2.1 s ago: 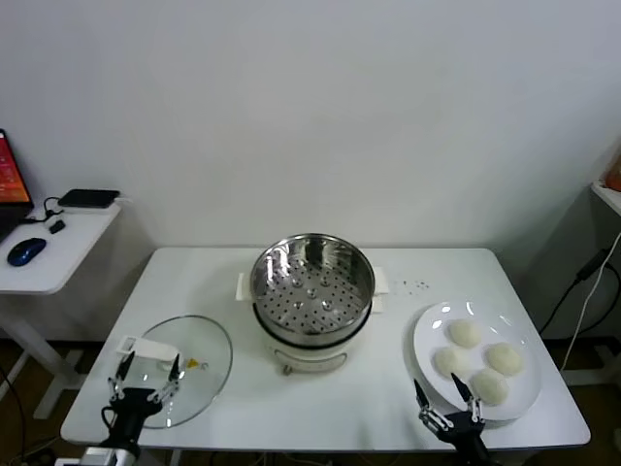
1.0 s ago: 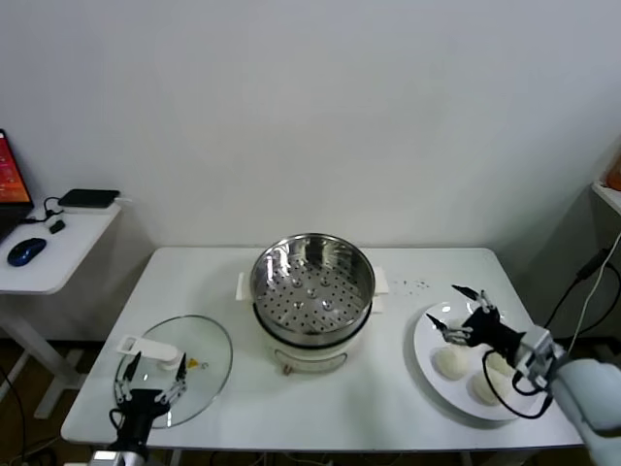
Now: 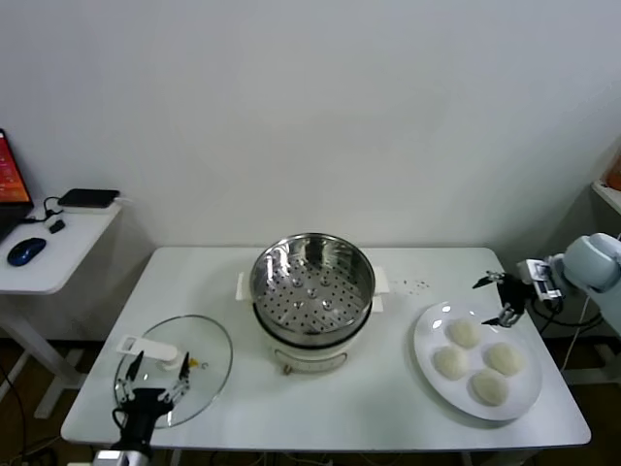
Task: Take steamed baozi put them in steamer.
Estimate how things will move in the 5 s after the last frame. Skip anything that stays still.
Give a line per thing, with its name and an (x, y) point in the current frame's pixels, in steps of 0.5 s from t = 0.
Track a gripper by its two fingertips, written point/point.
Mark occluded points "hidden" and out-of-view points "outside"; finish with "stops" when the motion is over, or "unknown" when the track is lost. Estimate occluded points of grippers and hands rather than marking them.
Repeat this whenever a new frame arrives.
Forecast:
white baozi: (465, 333) (465, 333) (465, 333) (465, 333) (465, 332) (453, 313) (420, 269) (387, 225) (349, 219) (316, 237) (314, 251)
robot's left gripper: (131, 370)/(175, 370) (131, 370)/(175, 371) (129, 371)/(173, 371) (128, 372)/(172, 372) (127, 373)/(171, 372) (127, 374)/(171, 373) (126, 374)/(170, 374) (124, 374)/(169, 374) (122, 373)/(167, 372) (122, 375)/(168, 374) (121, 378)/(166, 377)
robot's right gripper: (469, 301)/(479, 337) (465, 314)/(479, 347) (457, 322)/(471, 354) (453, 326)/(468, 357) (455, 329)/(467, 355) (454, 323)/(465, 348) (434, 279)/(449, 303) (378, 215)/(400, 235) (307, 216)/(334, 229) (297, 244)/(324, 252) (295, 260)/(321, 267)

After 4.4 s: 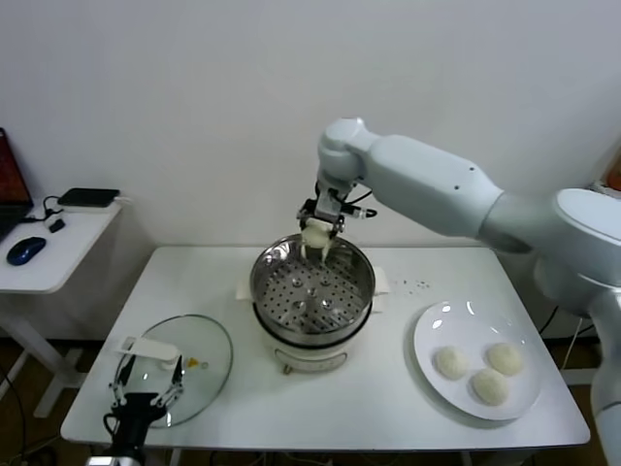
white baozi: (316, 234) (314, 248) (312, 262) stops
robot's right gripper: (298, 239)/(325, 247) (294, 259)/(321, 265) (297, 265)/(322, 271) (293, 264)/(326, 272) (317, 238)/(350, 253) (397, 242)/(419, 274) (446, 301)/(460, 336) (448, 339)/(460, 375) (446, 351)/(458, 387) (442, 355)/(454, 388) (442, 357)/(449, 379)

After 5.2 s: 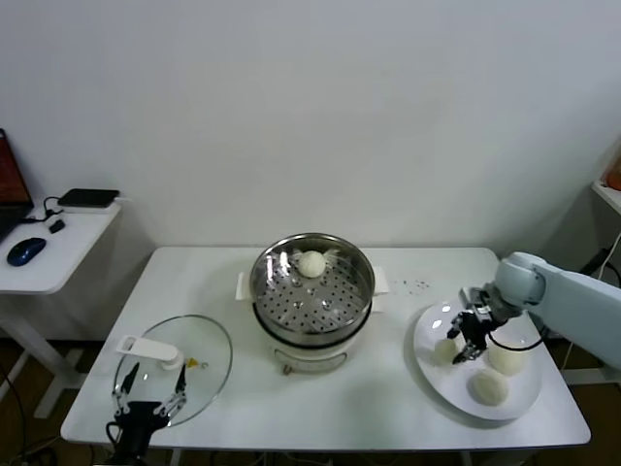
white baozi: (449, 351) (425, 297) (384, 272) (331, 266) (292, 271) (281, 288) (280, 295) stops
robot's right gripper: (441, 348)/(448, 369) (421, 295)/(427, 316) (374, 250)/(380, 271) (315, 249)/(320, 269) (283, 271)/(288, 291) (275, 287)/(280, 307) (275, 284)/(284, 314) (298, 265)/(310, 296) (377, 264)/(396, 297) (450, 316)/(472, 351) (475, 360)/(499, 398)

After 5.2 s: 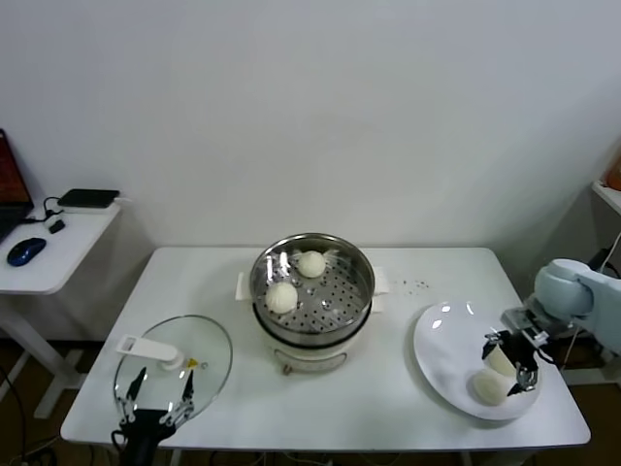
white baozi: (490, 387) (490, 387) (490, 387) (489, 384) (463, 327) (423, 276) (365, 257) (327, 278) (316, 303) (311, 313) (311, 315)
robot's right gripper: (479, 367)/(503, 405) (479, 375)/(503, 412) (475, 377)/(498, 414) (475, 379)/(494, 410) (456, 343)/(478, 372) (406, 265)/(437, 283) (342, 253)/(376, 259) (300, 284)/(332, 286) (289, 310)/(322, 310) (292, 320)/(325, 319) (290, 322)/(329, 322)

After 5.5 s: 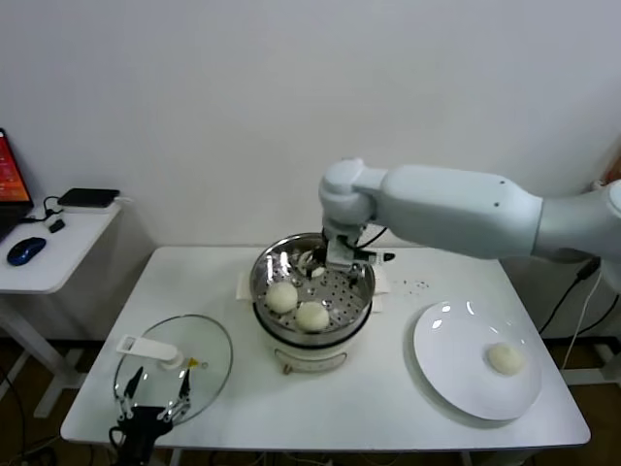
white baozi: (505, 358) (505, 358) (505, 358) (505, 358) (505, 358) (505, 358) (504, 356) (493, 333) (453, 272) (391, 235) (354, 248)
robot's left gripper: (130, 386)/(175, 387) (135, 379)/(180, 380) (140, 372)/(185, 375) (140, 375)/(185, 378) (138, 378)/(183, 380) (138, 379)/(183, 382) (138, 380)/(183, 382) (138, 380)/(183, 382) (142, 378)/(187, 381) (142, 378)/(186, 381) (138, 375)/(183, 377)
robot's right gripper: (306, 287)/(345, 294) (381, 252)/(410, 280) (468, 287)/(487, 321) (496, 331)/(514, 367) (498, 343)/(513, 378) (494, 350)/(508, 385) (493, 353)/(505, 382) (487, 336)/(497, 365) (449, 276)/(457, 304) (391, 227)/(397, 255) (340, 241)/(346, 268)

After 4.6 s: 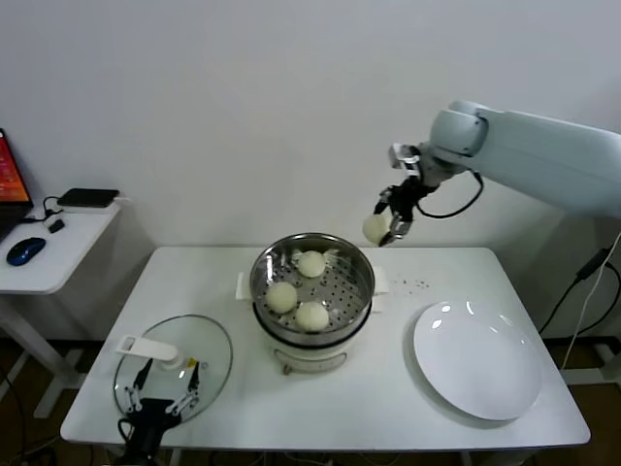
white baozi: (378, 229) (348, 253) (344, 272) (345, 286) stops
robot's right gripper: (377, 225)/(383, 254) (337, 246)/(344, 274) (338, 268)/(344, 296) (339, 281)/(346, 309) (336, 277)/(343, 308) (335, 258)/(340, 290) (349, 228)/(346, 262) (370, 212)/(349, 244) (414, 243)/(380, 261) (433, 307)/(397, 317) (439, 327)/(402, 337)

